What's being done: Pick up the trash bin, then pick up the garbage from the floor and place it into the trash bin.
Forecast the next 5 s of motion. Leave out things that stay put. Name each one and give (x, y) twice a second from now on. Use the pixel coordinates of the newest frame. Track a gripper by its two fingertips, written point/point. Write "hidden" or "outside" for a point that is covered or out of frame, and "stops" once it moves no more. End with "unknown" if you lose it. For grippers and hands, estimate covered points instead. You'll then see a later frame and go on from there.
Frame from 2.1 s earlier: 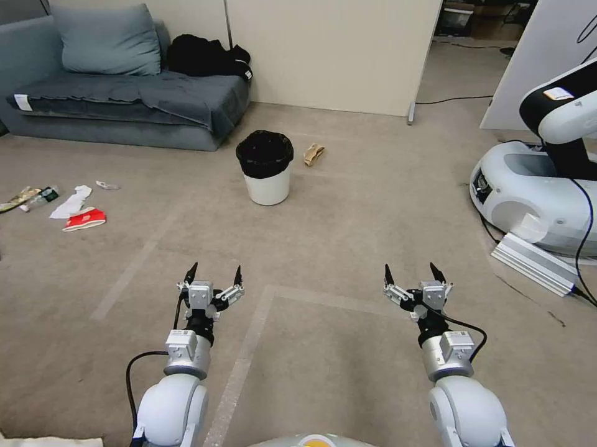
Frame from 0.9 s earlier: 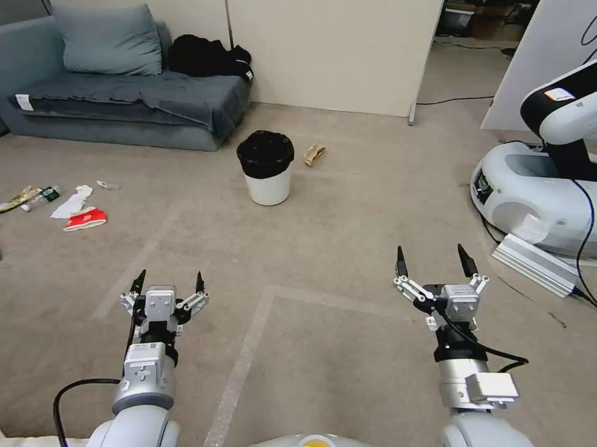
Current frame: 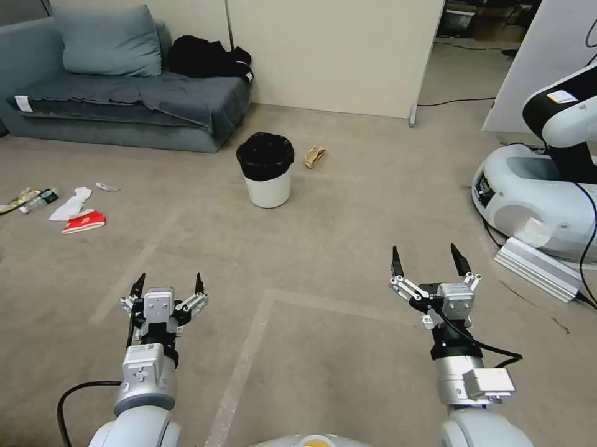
white trash bin with black liner: (266, 170) (262, 186) (258, 209) (254, 234) (249, 265) (242, 302) (238, 326) stops
brown paper bag: (314, 156) (314, 169) (316, 185) (318, 203) (320, 224) (321, 248) (322, 262) stops
small clear and white plastic wrapper: (107, 187) (91, 203) (73, 225) (54, 250) (32, 278) (16, 297) hidden hidden hidden hidden hidden
robot's left gripper: (145, 276)/(199, 273) (146, 277)/(200, 274) (147, 278)/(201, 275) (148, 279)/(202, 276) (150, 281)/(203, 278) (149, 281)/(203, 279) (149, 282)/(203, 280) (151, 297)/(205, 295) (166, 307)/(215, 308) (165, 306)/(212, 304) (171, 316)/(214, 312)

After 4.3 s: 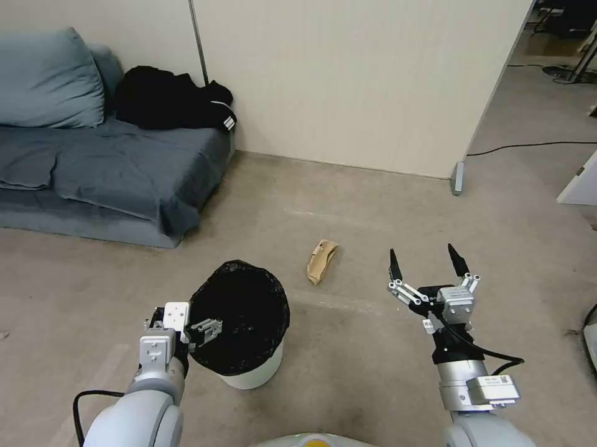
brown paper bag: (322, 262) (322, 262) (322, 262) (322, 262) (322, 262) (322, 262) (322, 262) (322, 262) (322, 262) (322, 271) (322, 276)
robot's left gripper: (168, 308)/(216, 308) (166, 308)/(212, 305) (173, 322)/(215, 317) (166, 325)/(200, 319) (180, 326)/(189, 324) (184, 332)/(189, 331) (186, 316)/(187, 316) (182, 303)/(184, 303) stops
robot's right gripper: (451, 242)/(394, 247) (454, 243)/(395, 248) (452, 243)/(392, 251) (453, 245)/(392, 253) (459, 243)/(397, 250) (474, 234)/(407, 241) (474, 226)/(408, 232) (466, 232)/(402, 237) (461, 232)/(399, 237) (459, 234)/(398, 239) (456, 233)/(395, 239)

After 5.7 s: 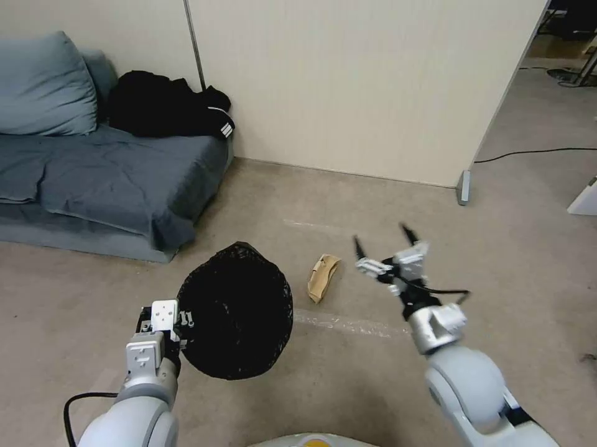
white trash bin with black liner: (234, 312) (236, 317) (237, 325) (237, 333) (236, 336) (235, 338) (235, 340) (236, 340) (237, 339) (248, 335) (259, 341)
brown paper bag: (323, 277) (323, 277) (323, 277) (323, 277) (323, 277) (322, 277) (321, 278) (318, 279) (318, 273) (284, 227) (189, 256)
robot's left gripper: (182, 299)/(184, 299) (186, 305)/(187, 305) (186, 314)/(188, 314) (186, 321)/(188, 321) (184, 323)/(186, 323) (183, 326)/(184, 326) (183, 326)/(185, 326) (184, 326)/(186, 326) (185, 326)/(187, 326) (200, 321)/(202, 321) (211, 324)/(213, 324)
robot's right gripper: (395, 222)/(350, 236) (341, 267)/(310, 282) (326, 291)/(297, 301) (326, 287)/(298, 296) (332, 283)/(304, 289) (333, 275)/(307, 279) (327, 278)/(314, 280) (321, 277)/(320, 277) (320, 275)/(320, 275) (279, 226)/(279, 226) (209, 267)/(209, 267)

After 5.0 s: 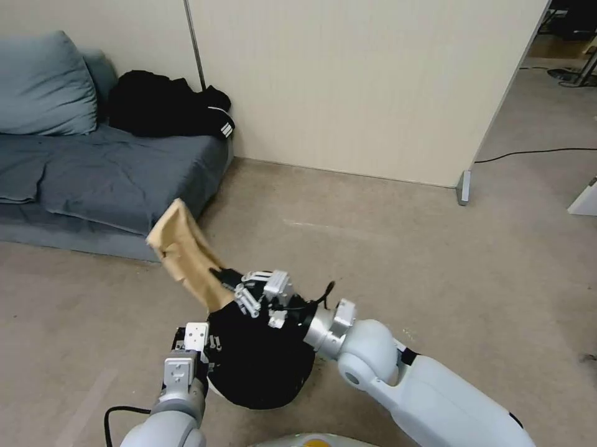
white trash bin with black liner: (259, 341) (257, 340) (256, 336) (254, 331) (252, 333) (249, 336) (245, 328) (243, 323) stops
brown paper bag: (189, 256) (207, 284) (221, 307) (236, 330) (240, 343) (236, 346) (233, 338) (232, 333) stops
small clear and white plastic wrapper: hidden hidden hidden hidden hidden hidden hidden hidden (57, 292) (132, 252) (198, 229)
robot's left gripper: (211, 324)/(213, 324) (210, 323)/(211, 323) (205, 317)/(206, 317) (202, 313)/(204, 313) (204, 316)/(205, 316) (200, 320)/(202, 320) (195, 311)/(196, 311) stops
robot's right gripper: (209, 267)/(209, 267) (229, 293)/(228, 294) (249, 313)/(249, 313) (254, 320)/(248, 331) (263, 305)/(243, 344) (309, 218)/(267, 266) (381, 240)/(332, 250) (378, 255)/(331, 263) (376, 252)/(330, 263) (374, 247)/(328, 259) (372, 246)/(327, 259)

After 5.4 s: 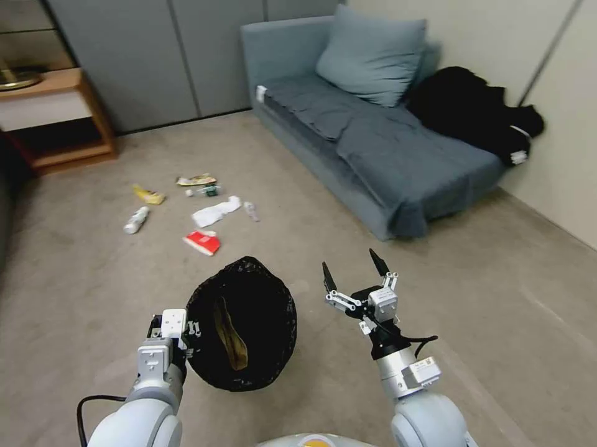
small clear and white plastic wrapper: (251, 210) (276, 209) (301, 207) (301, 207) (303, 216) (303, 231) (304, 250) (303, 269) (303, 288) (302, 301) (302, 304)

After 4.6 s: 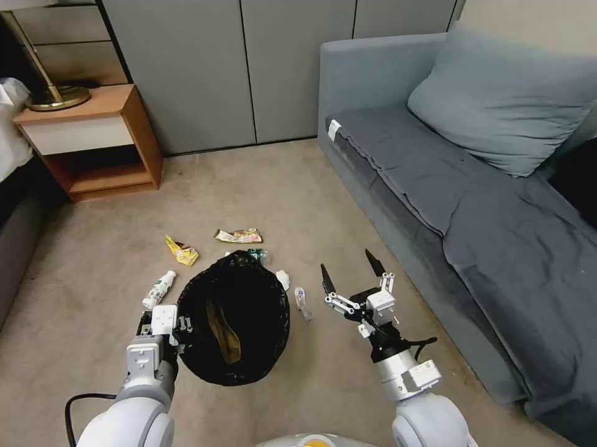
white trash bin with black liner: (233, 318) (234, 318) (234, 320) (235, 323) (235, 325) (234, 328) (234, 332) stops
brown paper bag: (223, 329) (225, 329) (225, 331) (225, 333) (225, 335) (224, 338) (224, 342) stops
small clear and white plastic wrapper: (302, 304) (302, 304) (302, 304) (302, 304) (302, 304) (302, 304) (302, 304) (302, 304) (303, 304) (304, 302) (305, 287)
robot's left gripper: (182, 304)/(184, 304) (183, 305)/(184, 305) (183, 308)/(184, 308) (185, 310)/(187, 310) (184, 310)/(186, 310) (184, 316)/(185, 316) (184, 321)/(185, 321) stops
robot's right gripper: (366, 248)/(323, 263) (358, 255)/(319, 274) (352, 271)/(318, 288) (347, 282)/(316, 299) (333, 290)/(304, 305) (311, 289)/(285, 306) (317, 291)/(292, 308) (308, 281)/(288, 297) (298, 291)/(289, 299) (298, 294)/(298, 294) (293, 270)/(293, 270)

